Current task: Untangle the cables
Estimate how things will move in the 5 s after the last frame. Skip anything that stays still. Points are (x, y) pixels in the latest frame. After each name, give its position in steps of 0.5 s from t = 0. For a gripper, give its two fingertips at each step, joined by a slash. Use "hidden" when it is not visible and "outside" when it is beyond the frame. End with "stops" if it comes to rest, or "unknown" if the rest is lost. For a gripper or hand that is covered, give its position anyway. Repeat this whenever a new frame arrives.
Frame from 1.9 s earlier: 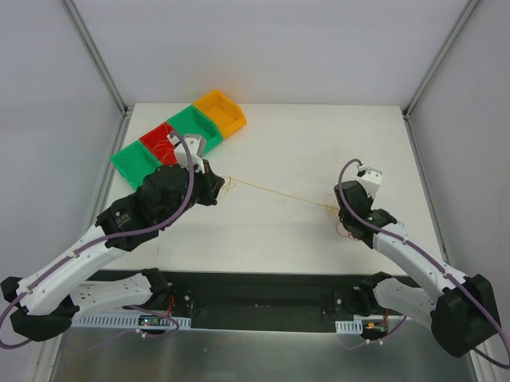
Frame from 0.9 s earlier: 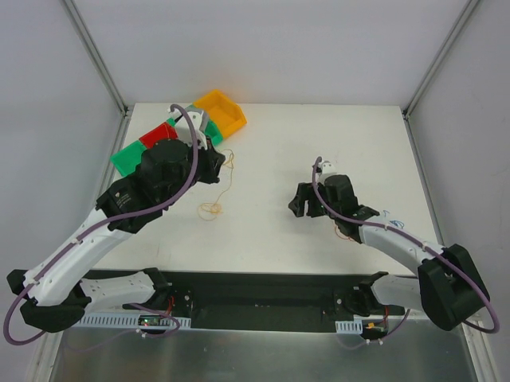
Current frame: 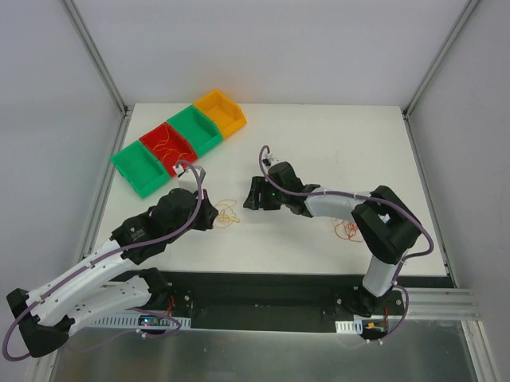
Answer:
yellow cable: (226, 215) (225, 216) (224, 214) (233, 188) (234, 197) (237, 213) (252, 218) (253, 217) (252, 217) (226, 189) (176, 138)
robot's left gripper: (216, 210)/(217, 210) (216, 211)/(217, 211) (216, 211)/(216, 211) (168, 183)/(169, 183) (132, 181)/(134, 181) (231, 202)/(232, 202) (244, 203)/(259, 204) (230, 209)/(256, 209) (246, 214)/(258, 215) (225, 187)/(226, 187) (168, 132)/(169, 132)
robot's right gripper: (245, 205)/(257, 205) (233, 214)/(245, 213) (227, 222)/(232, 219) (280, 200)/(280, 200) (312, 202)/(312, 202) (265, 213)/(265, 213) (267, 209)/(272, 209) (284, 196)/(293, 196) (286, 200)/(294, 201) (291, 201)/(300, 201) (294, 201)/(304, 200)

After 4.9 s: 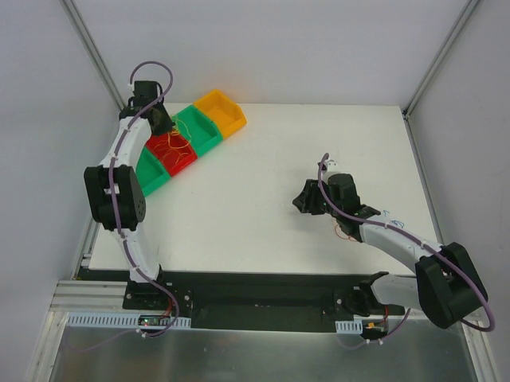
yellow cable: (177, 135) (174, 148) (173, 148) stops
yellow cable: (351, 228) (351, 228) (351, 228) (351, 228) (351, 228) (358, 194) (355, 173) (335, 184) (335, 185) (367, 136) (366, 123)
orange-red cable: (352, 230) (352, 230) (352, 230) (352, 230) (352, 230) (354, 197) (347, 177) (329, 189) (333, 198) (320, 209) (310, 218)
blue cable: (386, 227) (386, 227) (386, 227) hidden hidden hidden (324, 197) (311, 211) (316, 228) (325, 214) (316, 227)
robot's left gripper: (170, 131)/(170, 130) (163, 147)/(171, 144) (162, 139)/(180, 128) (239, 160)/(257, 160) (251, 168)/(268, 169) (251, 169)/(268, 170) (266, 173)/(280, 177) (302, 189)/(315, 196) (328, 194)/(328, 194) (302, 216)/(302, 216) (292, 217)/(293, 217)
robot's right gripper: (294, 201)/(303, 200) (296, 201)/(306, 201) (303, 201)/(313, 201) (340, 210)/(354, 217) (332, 214)/(342, 221) (369, 179)/(369, 179) (358, 175)/(358, 175) (338, 176)/(338, 176) (337, 177)/(337, 177) (378, 120)/(378, 120) (416, 62)/(416, 62)

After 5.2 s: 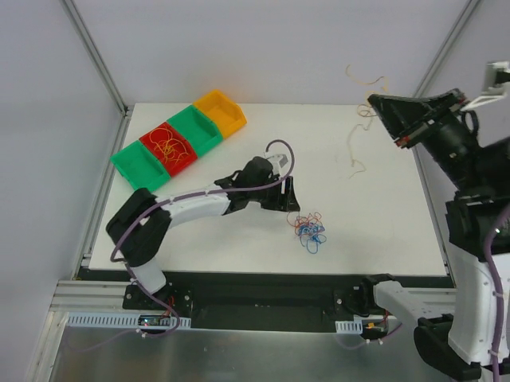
yellow cable: (363, 118) (271, 156) (246, 210) (228, 239) (234, 236) (234, 236) (235, 235) (211, 209) (183, 168) (168, 135) (165, 133)
blue cable: (311, 234) (311, 234) (311, 234) (312, 235) (326, 233) stops
robot's left gripper: (285, 206)/(299, 208) (213, 197)/(234, 199) (187, 209)/(213, 208) (219, 213)/(242, 214) (213, 231)/(235, 233) (206, 248)/(229, 253) (215, 245)/(216, 246) (196, 184)/(197, 184) (154, 114)/(155, 114) (134, 69)/(135, 69) (129, 61)/(130, 61)
robot's right gripper: (370, 95)/(370, 95) (266, 144)/(266, 144) (236, 201)/(240, 200) (263, 220)/(274, 219) (292, 231)/(304, 233) (294, 223)/(305, 224) (294, 225)/(305, 225) (294, 225)/(305, 225) (294, 225)/(305, 225) (293, 229)/(304, 229) (292, 230)/(303, 230)

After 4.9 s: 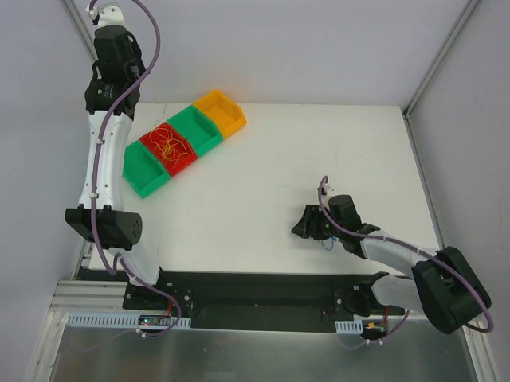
yellow cable: (165, 132) (166, 138) (169, 141) (171, 144) stops
robot's left gripper: (130, 61)/(131, 61) (137, 86)/(138, 86) (161, 127)/(161, 127) (157, 143)/(162, 140) (152, 128)/(170, 116) (149, 142)/(157, 132) (148, 150)/(153, 139) (154, 147)/(155, 145) (165, 137)/(165, 136) (150, 127)/(161, 114) (183, 129)/(196, 124)
robot's right gripper: (292, 230)/(303, 230) (292, 229)/(303, 230) (292, 229)/(303, 229) (291, 228)/(302, 228) (293, 227)/(305, 228) (304, 220)/(318, 221) (310, 221)/(325, 222) (312, 223)/(326, 223) (314, 220)/(329, 220) stops

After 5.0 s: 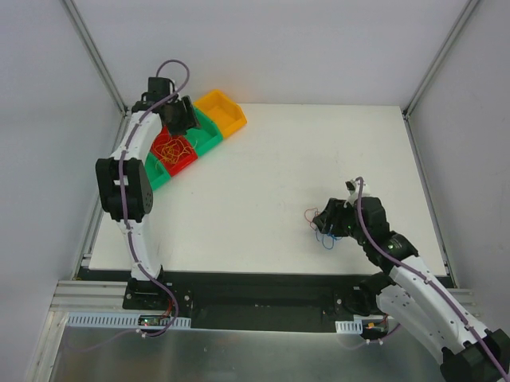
yellow cable: (173, 146) (173, 146) (173, 146) (169, 149) (166, 150) stops
robot's left gripper: (187, 132)/(200, 127) (191, 137)/(200, 136) (190, 138)/(193, 137) (177, 136)/(177, 136) (160, 145)/(166, 141) (141, 151)/(157, 140) (152, 167)/(165, 157) (156, 164)/(160, 160) (151, 164)/(154, 161) (150, 163)/(155, 160) (153, 160)/(153, 160)

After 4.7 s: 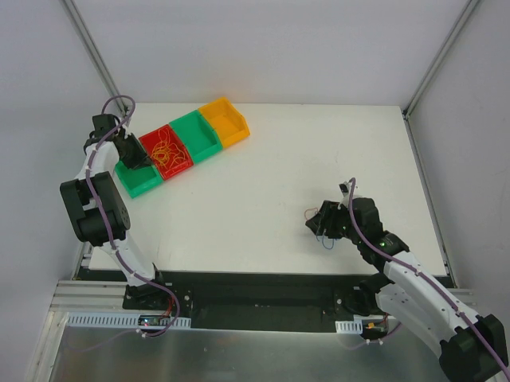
orange-red cable: (319, 219) (319, 219) (319, 219) (319, 219) (318, 219) (302, 222) (289, 223) (288, 221) (289, 218) (277, 192) (270, 188)
blue cable: (327, 233) (327, 233) (327, 233) (327, 233) (326, 233) (309, 233) (296, 234) (294, 232) (295, 228) (325, 228) (336, 223)
robot's left gripper: (151, 162)/(153, 161) (156, 154)/(156, 154) (165, 153)/(166, 152) (150, 122)/(166, 111) (215, 151)/(231, 147) (268, 185)/(276, 186) (282, 211)/(288, 211) (283, 214)/(289, 215) (287, 218)/(287, 218) (257, 173)/(258, 173) (213, 153)/(214, 153)
robot's right gripper: (307, 222)/(321, 223) (307, 222)/(320, 223) (311, 222)/(325, 223) (319, 222)/(335, 223) (329, 222)/(343, 225) (315, 228)/(316, 228) (299, 230)/(299, 230) (298, 228)/(298, 228) (299, 222)/(299, 222) (333, 231)/(336, 231) (356, 222)/(364, 225)

